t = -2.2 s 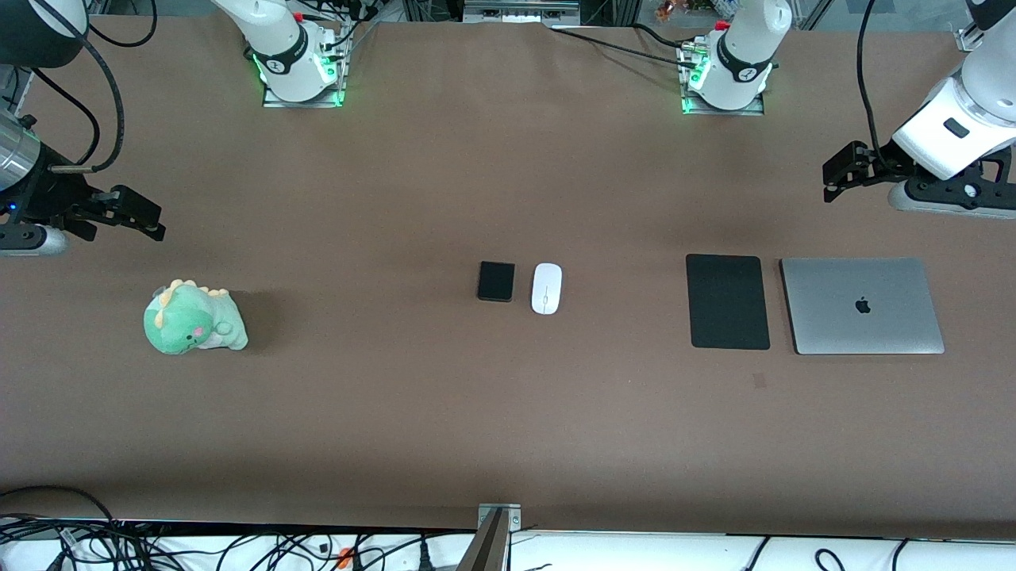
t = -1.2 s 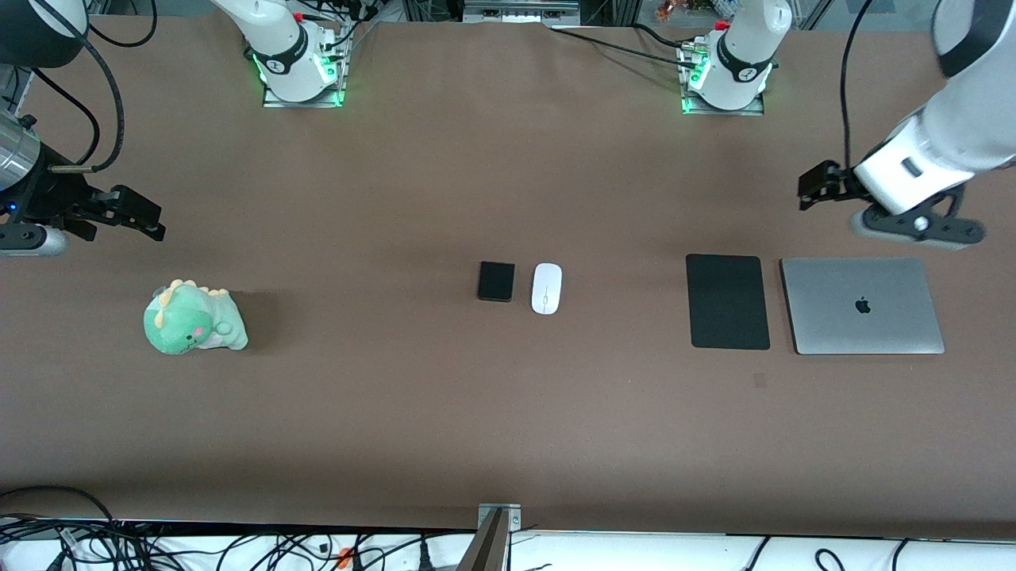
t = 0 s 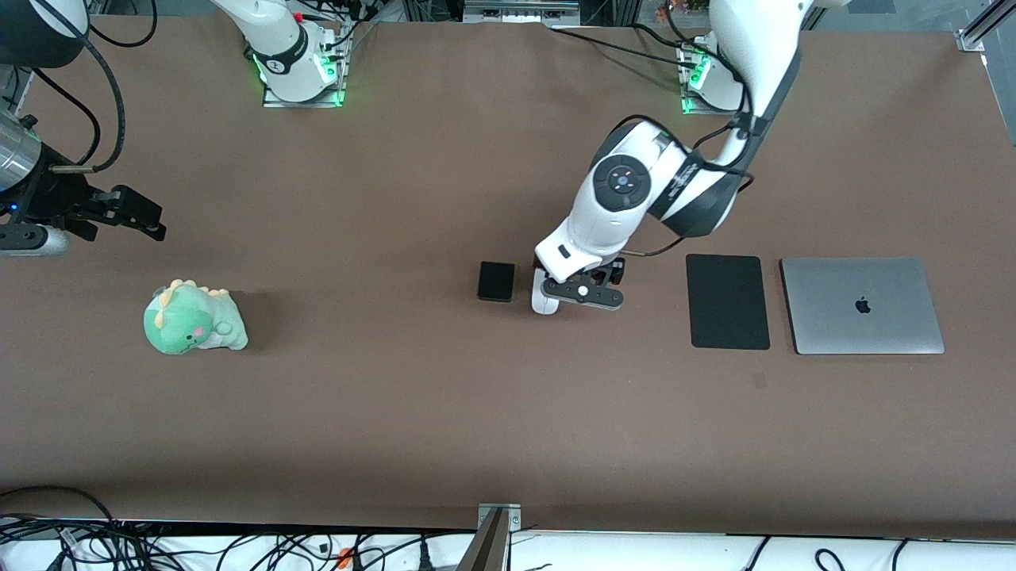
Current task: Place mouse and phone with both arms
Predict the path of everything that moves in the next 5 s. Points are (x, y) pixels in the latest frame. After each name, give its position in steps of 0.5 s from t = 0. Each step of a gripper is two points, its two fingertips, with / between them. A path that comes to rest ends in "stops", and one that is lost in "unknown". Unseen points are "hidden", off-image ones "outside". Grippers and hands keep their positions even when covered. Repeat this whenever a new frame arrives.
white computer mouse: (546, 289) (546, 289) (546, 289) (546, 289) (546, 289) hidden hidden (735, 316) (762, 318) (757, 316) (736, 312)
robot's left gripper: (549, 273)/(594, 282) (523, 285)/(565, 291) (531, 286)/(571, 294) (531, 286)/(570, 294) (532, 288)/(563, 294) (542, 299)/(568, 304) (614, 314)/(645, 313) (692, 319)/(725, 319) (764, 327)/(796, 328) (722, 322)/(749, 323) (721, 314)/(748, 316)
robot's right gripper: (98, 235)/(160, 235) (100, 236)/(162, 236) (104, 238)/(166, 237) (108, 237)/(169, 237) (131, 231)/(190, 230) (136, 220)/(194, 219) (152, 225)/(209, 225) (239, 255)/(293, 257) (340, 280)/(387, 288) (425, 290)/(468, 298) (463, 281)/(504, 289)

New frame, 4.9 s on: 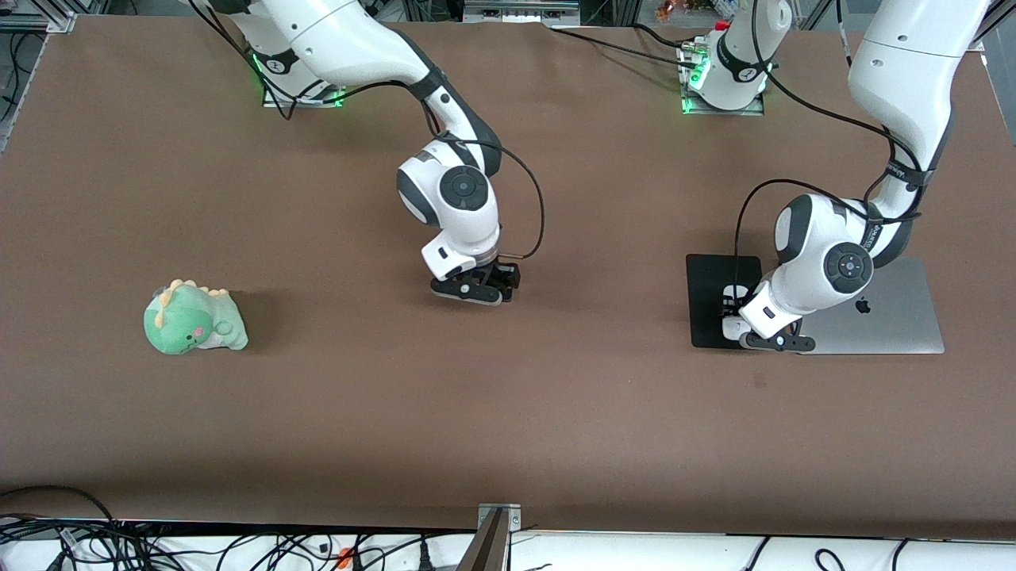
small black phone: (495, 281) (495, 281) (495, 281) (495, 281) (490, 287) (459, 309) (388, 325) (325, 318) (311, 314) stops
robot's left gripper: (721, 315)/(747, 317) (719, 312)/(746, 314) (716, 311)/(753, 315) (735, 309)/(781, 314) (776, 274)/(832, 280) (839, 246)/(907, 252) (851, 209)/(920, 214) (859, 195)/(929, 199) (876, 201)/(943, 204) (876, 200)/(944, 203) (882, 199)/(952, 202)
robot's right gripper: (461, 282)/(502, 290) (469, 282)/(509, 289) (473, 287)/(513, 292) (477, 286)/(516, 292) (481, 289)/(514, 293) (438, 319)/(473, 322) (358, 338)/(395, 339) (306, 325)/(341, 325) (290, 323)/(324, 323) (285, 322)/(326, 322) (268, 328)/(312, 329)

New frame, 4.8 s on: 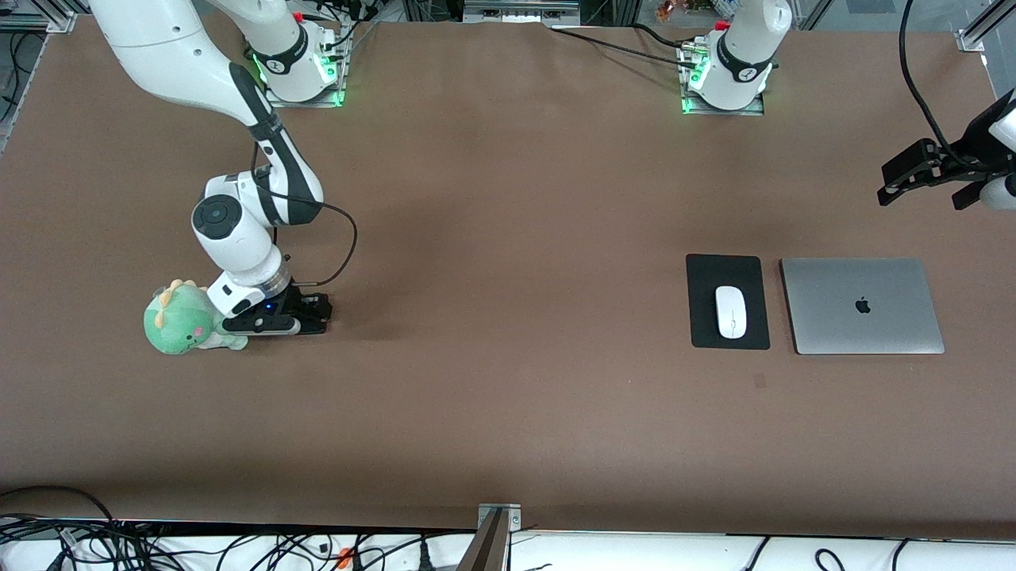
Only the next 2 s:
robot's right gripper: (279, 326)/(321, 325) (252, 319)/(298, 320) (155, 278)/(207, 273) (103, 237)/(159, 233) (64, 231)/(123, 230)

